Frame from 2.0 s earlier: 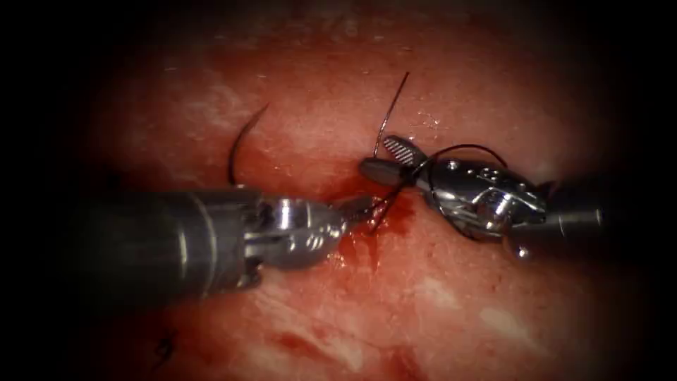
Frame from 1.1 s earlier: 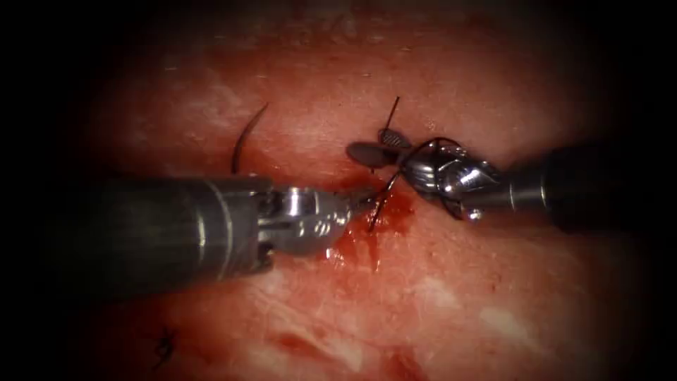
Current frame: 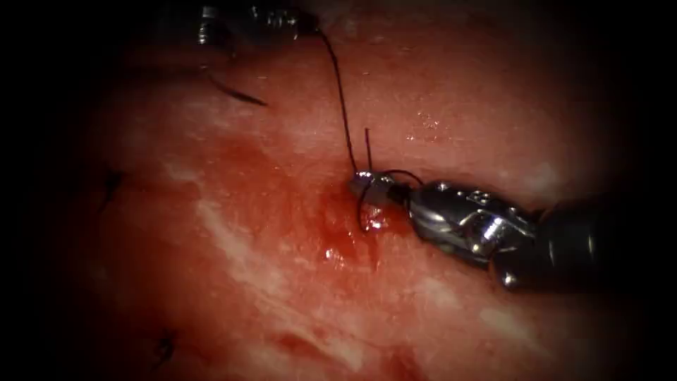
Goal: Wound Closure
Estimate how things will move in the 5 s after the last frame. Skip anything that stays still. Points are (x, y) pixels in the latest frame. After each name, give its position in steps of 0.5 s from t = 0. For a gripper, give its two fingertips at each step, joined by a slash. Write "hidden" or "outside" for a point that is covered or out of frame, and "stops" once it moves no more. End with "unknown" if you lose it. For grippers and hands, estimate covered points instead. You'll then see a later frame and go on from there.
curved suture needle: (225, 83) (227, 51) (214, 23) (221, 15) hidden hidden hidden hidden hidden (196, 58) (187, 104)
black suture thread: (354, 138) (361, 127) (358, 127) (366, 129) (366, 135) (365, 143) (364, 152) (362, 163) (363, 163) (369, 146) (369, 165)
left gripper: (317, 19)/(319, 29) outside outside outside outside outside outside outside outside (290, 45)/(291, 54) (296, 126)/(298, 136)
right gripper: (350, 184)/(354, 178) (346, 222)/(349, 214) (347, 248)/(351, 240) (348, 254)/(352, 247) (340, 268)/(344, 259) (340, 281)/(344, 273) (337, 298)/(341, 289) (332, 316)/(336, 308) (341, 321)/(349, 299) (370, 306)/(390, 251) (376, 222)/(386, 192)

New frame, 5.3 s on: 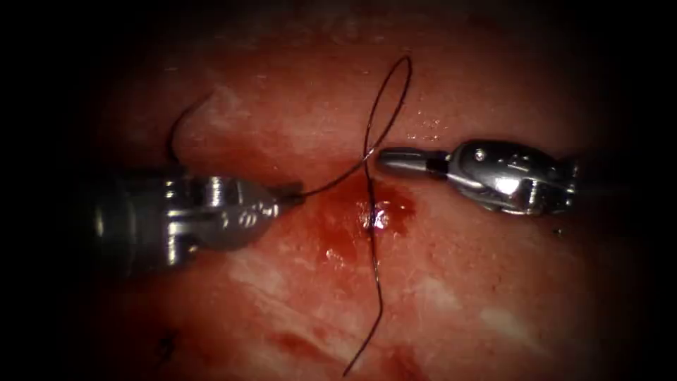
curved suture needle: (180, 138) (195, 160) (194, 153) (186, 152) (185, 150) (181, 151) (177, 152) (176, 153) (168, 181) (155, 227) (143, 273)
black suture thread: (368, 182) (374, 198) (370, 205) (370, 207) (368, 217) (361, 236) (358, 243) (356, 245) (354, 254) (352, 268) (350, 282)
left gripper: (301, 186)/(304, 197) (327, 202)/(329, 212) (312, 178)/(313, 188) (310, 178)/(311, 187) (305, 173)/(306, 183) (299, 182)/(300, 192) (295, 188)/(297, 198) (292, 189)/(294, 200) outside outside outside
right gripper: (377, 162)/(378, 156) (345, 137)/(347, 129) (335, 165)/(335, 157) (335, 199)/(332, 192) (334, 259)/(329, 253) (358, 315)/(350, 308) (378, 346)/(347, 325) (378, 359)/(354, 345) (372, 352)/(364, 348) (371, 332)/(363, 327) (369, 313)/(361, 307)

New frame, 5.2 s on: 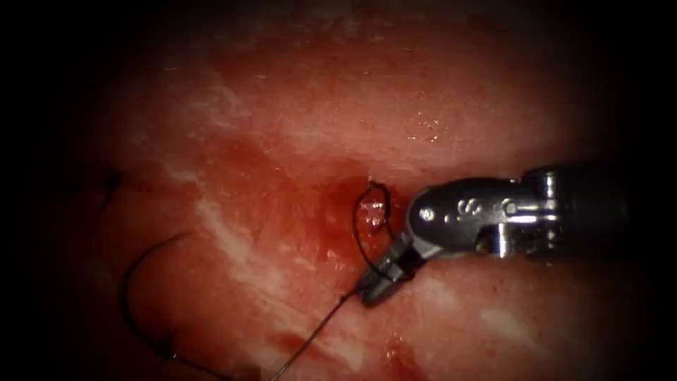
curved suture needle: (137, 291) (116, 314) (101, 329) (89, 340) hidden hidden hidden hidden (116, 246) (168, 107) (204, 75)
black suture thread: (349, 288) (342, 286) (340, 278) (340, 265) (342, 256) (343, 250) (345, 244) (356, 240) (372, 236) (370, 223) (391, 179)
left gripper: outside outside outside outside outside outside outside outside outside (254, 231)/(257, 245) (294, 140)/(297, 153)
right gripper: (368, 305)/(361, 298) (373, 245)/(368, 238) (378, 192)/(373, 184) (375, 160)/(371, 152) (377, 141)/(374, 132) (384, 131)/(382, 122) (391, 121)/(389, 111) (395, 114)/(393, 91) (420, 125)/(420, 78) (452, 163)/(453, 115) (395, 185)/(397, 145)

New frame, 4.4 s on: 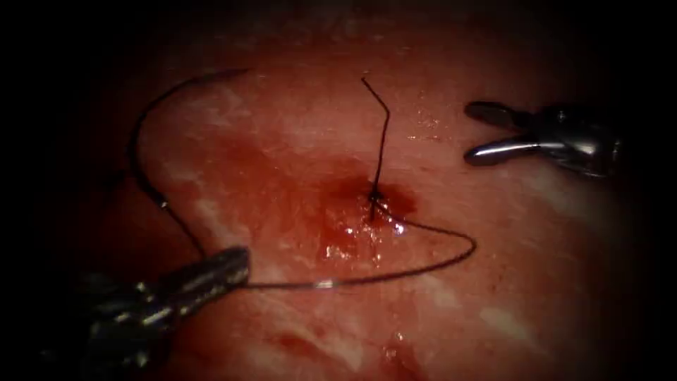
curved suture needle: (159, 114) (203, 76) (208, 69) (209, 81) (204, 99) (203, 97) (200, 90) (184, 70) hidden hidden hidden
black suture thread: (365, 233) (389, 182) (395, 167) (392, 168) (387, 163) (380, 156) (374, 152) (369, 151) (355, 139) (354, 132) (355, 132)
left gripper: (245, 252)/(249, 267) (290, 145)/(293, 159) (310, 119)/(314, 130) (319, 139)/(323, 148) (319, 157)/(323, 165) (318, 156)/(322, 164) (311, 149)/(316, 158) (291, 124)/(295, 132) (276, 56)/(279, 64) outside outside
right gripper: (465, 158)/(465, 108) (400, 183)/(403, 142) (374, 193)/(374, 159) (330, 174)/(335, 142) (342, 131)/(356, 107) (349, 116)/(372, 92) (351, 111)/(370, 94) (367, 114)/(372, 107) (374, 140)/(379, 133) (365, 184)/(369, 177) (355, 216)/(359, 208)

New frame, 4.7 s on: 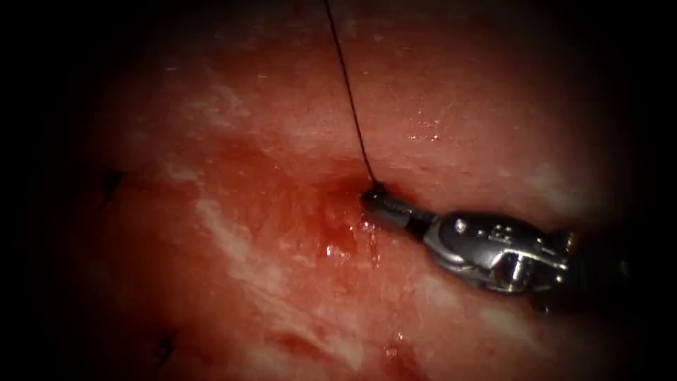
black suture thread: (358, 132) (354, 132) (350, 132) (350, 134) (352, 137) (351, 150) (354, 155) (356, 157) (360, 165) (367, 180) (374, 196)
right gripper: (362, 203)/(366, 196) (350, 224)/(355, 217) (339, 245)/(343, 237) (336, 257)/(340, 249) (339, 263)/(343, 256) (366, 282)/(389, 234) (373, 232)/(398, 178) (352, 178)/(369, 132) (320, 182)/(334, 142) (309, 179)/(318, 156) (299, 177)/(301, 169)

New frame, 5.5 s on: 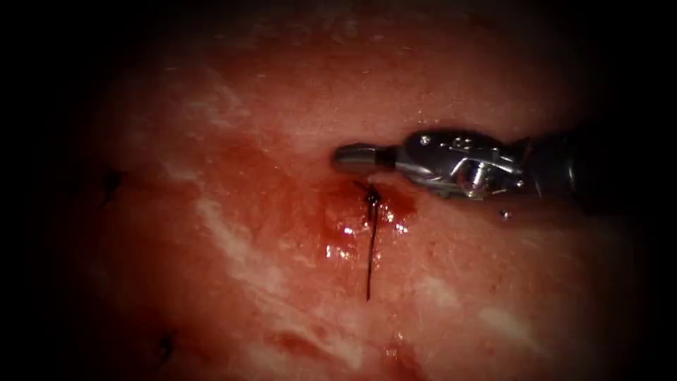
curved suture needle: hidden (312, 44) (321, 94) (287, 70) (274, 44) (297, 58) (307, 65) stops
black suture thread: (371, 235) (407, 132) (418, 144) (409, 129) (398, 148) (401, 228) (402, 264) (402, 267) (401, 269) stops
left gripper: outside (436, 2)/(436, 11) (428, 44)/(437, 85) (380, 10)/(405, 88) (330, 20)/(360, 98) (282, 68)/(309, 179) (287, 188)/(303, 290) (343, 274)/(346, 342) (372, 278)/(373, 330) (375, 266)/(376, 301) (377, 257)/(377, 266)
right gripper: (332, 160)/(334, 153) (482, 228)/(497, 176) (470, 254)/(486, 200) (448, 263)/(464, 209) (446, 271)/(462, 216) (440, 284)/(456, 227) (430, 300)/(446, 241) (454, 312)/(470, 244) (449, 325)/(465, 253) (416, 349)/(427, 282) (389, 380)/(392, 319)

